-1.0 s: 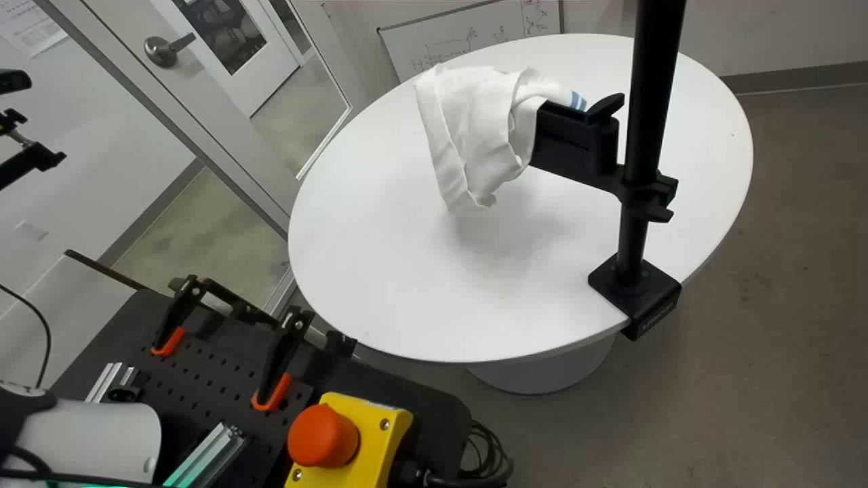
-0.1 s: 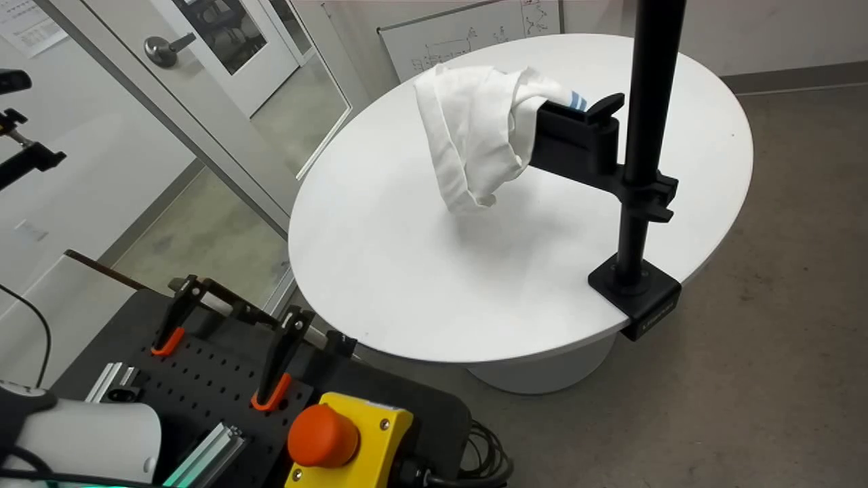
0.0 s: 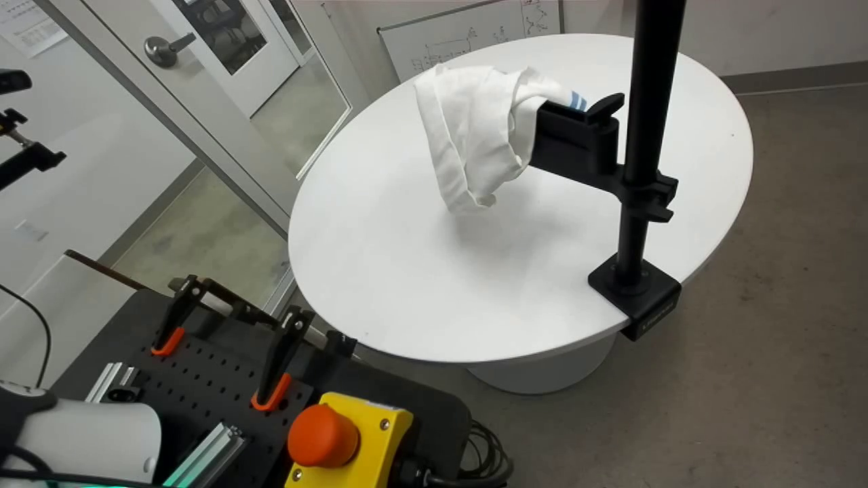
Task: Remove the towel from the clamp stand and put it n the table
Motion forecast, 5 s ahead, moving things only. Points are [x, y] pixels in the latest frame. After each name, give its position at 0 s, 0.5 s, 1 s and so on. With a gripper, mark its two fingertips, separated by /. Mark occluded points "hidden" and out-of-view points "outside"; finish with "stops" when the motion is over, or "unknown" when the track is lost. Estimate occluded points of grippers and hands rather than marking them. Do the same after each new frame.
gripper: outside outside outside outside outside/[350, 1] [434, 31]/[397, 38] [468, 45]/[430, 46] [485, 53]/[449, 49] [498, 52]/[469, 41] [495, 70]/[474, 53] [486, 81]/[468, 64]

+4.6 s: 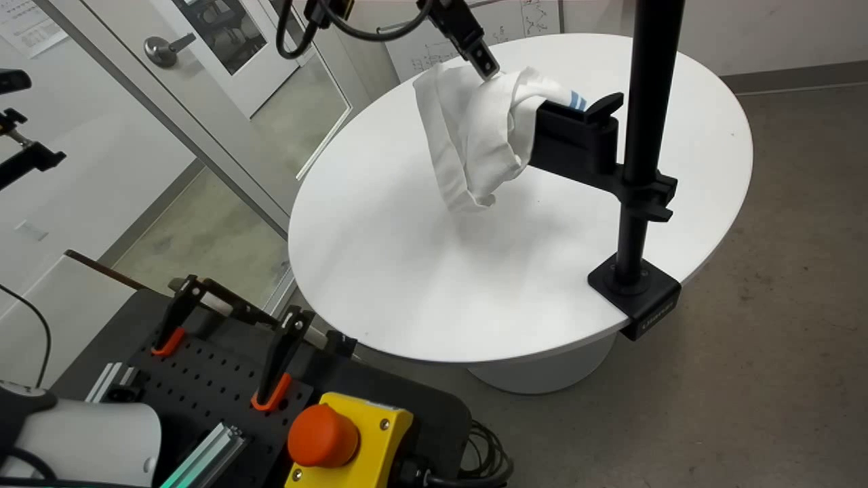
white towel with blue stripes: [486, 129] [489, 123] [493, 117] [491, 108] [410, 63] [336, 39] [316, 94] [340, 139] [382, 175] [415, 195] [416, 195]
gripper: [492, 74]/[473, 57] [486, 83]/[469, 66] [488, 79]/[481, 72] [484, 69]/[483, 67] outside outside [304, 55]/[302, 53] [330, 101]/[328, 99] [362, 131]/[359, 129] [372, 128]/[356, 120] [369, 116]/[344, 102]

